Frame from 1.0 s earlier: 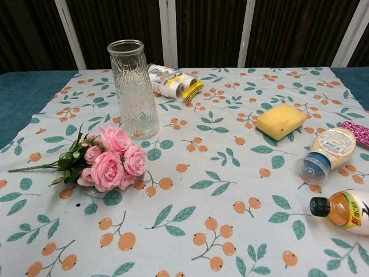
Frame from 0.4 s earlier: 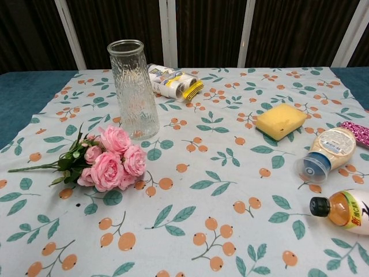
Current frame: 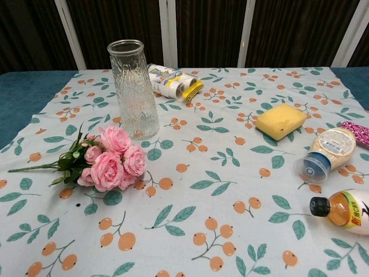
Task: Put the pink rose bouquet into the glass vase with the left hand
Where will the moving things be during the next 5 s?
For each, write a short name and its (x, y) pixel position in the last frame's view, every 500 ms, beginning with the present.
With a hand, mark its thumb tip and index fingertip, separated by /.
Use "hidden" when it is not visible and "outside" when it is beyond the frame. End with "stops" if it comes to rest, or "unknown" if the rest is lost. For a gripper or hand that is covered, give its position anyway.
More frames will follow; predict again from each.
pink rose bouquet: (97, 161) (97, 161) (97, 161) (97, 161) (97, 161) (97, 164) (95, 158) (96, 109) (105, 41) (104, 21) (112, 12)
left robot hand: outside outside (22, 167)/(52, 107) (69, 179)/(94, 120) (92, 188)/(114, 127) (99, 185)/(115, 137) (103, 170)/(116, 126) (107, 117)/(117, 72) (119, 58)/(125, 9) outside outside

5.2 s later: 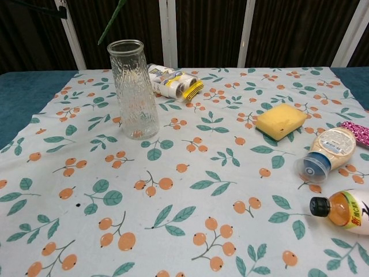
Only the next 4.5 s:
pink rose bouquet: (116, 11) (148, 12) (152, 15) (137, 12) (135, 17) (119, 23) (108, 26) stops
left robot hand: outside outside outside outside outside outside (54, 25)/(63, 0) (37, 19)/(43, 0) outside outside

